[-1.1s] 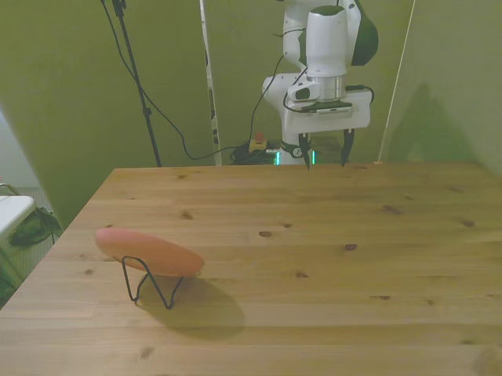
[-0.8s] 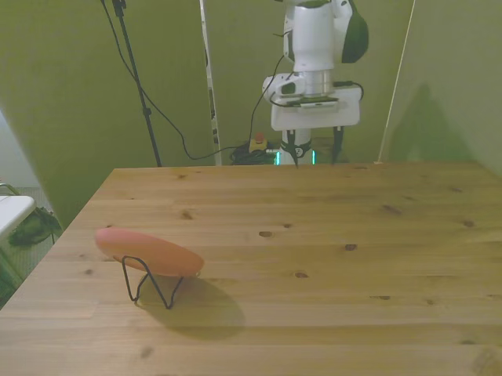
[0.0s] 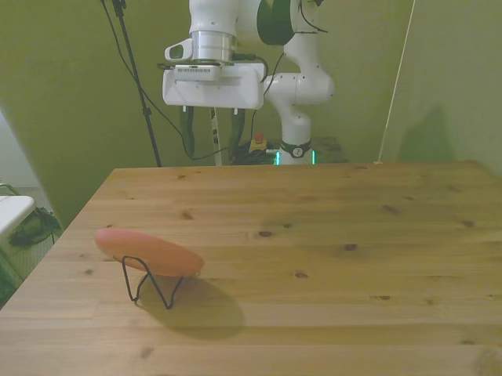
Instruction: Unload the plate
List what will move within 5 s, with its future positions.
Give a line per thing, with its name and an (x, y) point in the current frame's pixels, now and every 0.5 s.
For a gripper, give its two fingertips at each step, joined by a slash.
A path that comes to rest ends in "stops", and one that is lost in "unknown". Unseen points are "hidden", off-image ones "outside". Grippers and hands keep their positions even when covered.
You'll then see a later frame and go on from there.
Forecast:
orange plate: (149, 252) (149, 252) (149, 252) (149, 252) (149, 252) (149, 252) (149, 252) (146, 253) (129, 256) (120, 221) (192, 197)
black wire plate stand: (153, 280) (153, 280) (153, 280) (153, 280) (153, 280) (153, 280) (153, 280) (151, 281) (141, 284) stops
gripper: (192, 155)/(227, 159) (123, 176)/(151, 183) (137, 210)/(171, 216) (158, 205)/(180, 202) (140, 224)/(148, 224) (131, 239)/(137, 241) (129, 239)/(133, 241) (132, 242)/(134, 243) (132, 240)/(132, 240) (122, 203)/(122, 203) (199, 137)/(199, 137)

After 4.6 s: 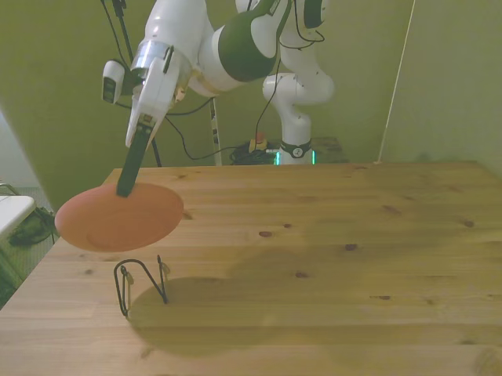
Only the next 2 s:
orange plate: (119, 217) (200, 195) (228, 204) (220, 236) (219, 240)
gripper: (124, 196)/(124, 196) (212, 138)/(212, 138) (251, 222)/(251, 222) (243, 251)/(243, 251) (240, 252)/(241, 252)

